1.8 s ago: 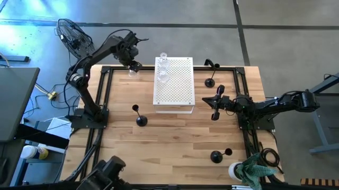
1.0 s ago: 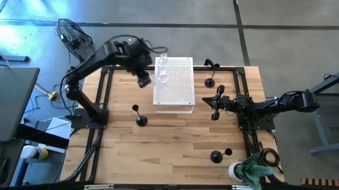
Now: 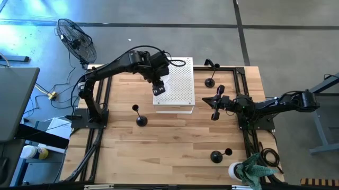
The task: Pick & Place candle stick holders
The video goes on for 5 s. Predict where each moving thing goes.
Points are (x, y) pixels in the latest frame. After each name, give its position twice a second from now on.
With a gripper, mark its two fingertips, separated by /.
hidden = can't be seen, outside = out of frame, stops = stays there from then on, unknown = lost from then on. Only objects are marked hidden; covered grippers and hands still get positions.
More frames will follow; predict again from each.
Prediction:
robot's left gripper: (161, 80)/(163, 86) (161, 82)/(162, 88) (162, 81)/(164, 87) (162, 80)/(164, 88) (159, 73)/(162, 82) (155, 81)/(155, 83) (146, 86)/(146, 86) (136, 87)/(136, 87) (135, 91)/(135, 91) stops
robot's right gripper: (202, 99)/(202, 99) (202, 99)/(202, 99) (202, 99)/(202, 99) (202, 99)/(202, 99) (202, 99)/(202, 99) (202, 99)/(202, 99) (201, 101)/(201, 101) (194, 98)/(194, 98) (206, 114)/(206, 114) (225, 138)/(225, 137) (228, 155)/(232, 150)

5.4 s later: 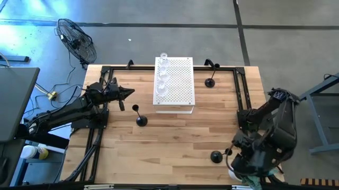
black candlestick holder: (221, 156) (221, 156) (221, 156) (220, 155) (218, 153) (210, 144) (199, 119) (195, 92) (190, 74) (185, 56) (184, 53)
robot's right gripper: (237, 161)/(241, 155) (232, 158)/(237, 150) (225, 152)/(230, 143) (228, 154)/(231, 147) (225, 151)/(228, 145) (215, 142)/(217, 136) (202, 115)/(203, 109) (196, 82)/(197, 76) (184, 60)/(187, 55) (183, 45)/(186, 40) (182, 43)/(184, 39)

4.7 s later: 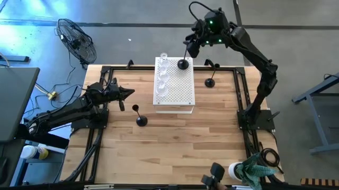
robot's left gripper: (135, 90)/(135, 90) (135, 90)/(135, 90) (135, 90)/(135, 90) (135, 90)/(135, 90) (135, 91)/(135, 91) (136, 95)/(136, 95) (136, 99)/(136, 101) (137, 107)/(135, 112) (139, 110)/(138, 115) (140, 108)/(139, 113) (141, 107)/(141, 107)
robot's right gripper: (183, 42)/(186, 38) (182, 41)/(185, 37) (183, 42)/(186, 38) (182, 41)/(186, 35) (189, 36)/(192, 30) (183, 63)/(183, 63) (191, 81)/(191, 81) (198, 83)/(198, 83) stops

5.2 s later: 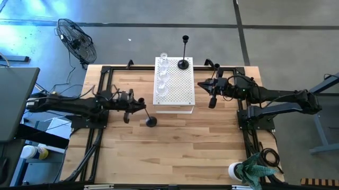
black candlestick holder: (148, 113) (164, 117) (175, 116) stops
robot's left gripper: (145, 106)/(145, 107) (168, 114)/(168, 115) (180, 111)/(180, 112) (180, 110)/(181, 111) (179, 108)/(179, 114) (170, 108)/(169, 115) (160, 102)/(160, 102) (152, 96)/(152, 96) (150, 94)/(150, 94) stops
robot's right gripper: (198, 83)/(198, 83) (198, 83)/(198, 83) (197, 84)/(197, 84) (197, 84)/(197, 84) (197, 84)/(197, 84) (197, 85)/(197, 85) (196, 84)/(196, 84) (193, 84)/(193, 83) (185, 103)/(186, 95) (178, 111)/(179, 100) (175, 114)/(175, 104)

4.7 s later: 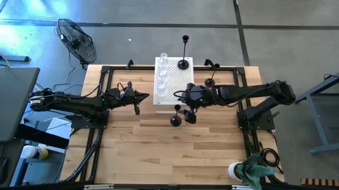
black candlestick holder: (176, 116) (176, 116) (173, 116) (174, 105) (181, 81) (186, 67) (186, 65) stops
robot's right gripper: (177, 112)/(178, 101) (175, 114)/(175, 105) (175, 111)/(175, 107) (174, 105)/(174, 100) (185, 68)/(187, 63) (190, 53)/(192, 50) (186, 55)/(188, 51) (187, 54)/(189, 50) (185, 52)/(189, 46) (198, 43)/(203, 35) (207, 46)/(208, 45)

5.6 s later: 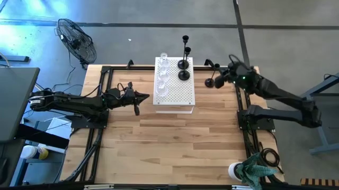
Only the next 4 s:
black candlestick holder: (212, 76) (212, 76) (212, 76) (212, 76) (212, 76) (213, 73) (215, 72) (204, 75) (189, 79)
robot's right gripper: (217, 67)/(217, 67) (217, 76)/(220, 75) (214, 74)/(222, 72) (212, 68)/(220, 66) (211, 66)/(217, 64) (213, 64)/(216, 63) (217, 60)/(221, 59) (196, 68)/(198, 65) (182, 70)/(184, 67)

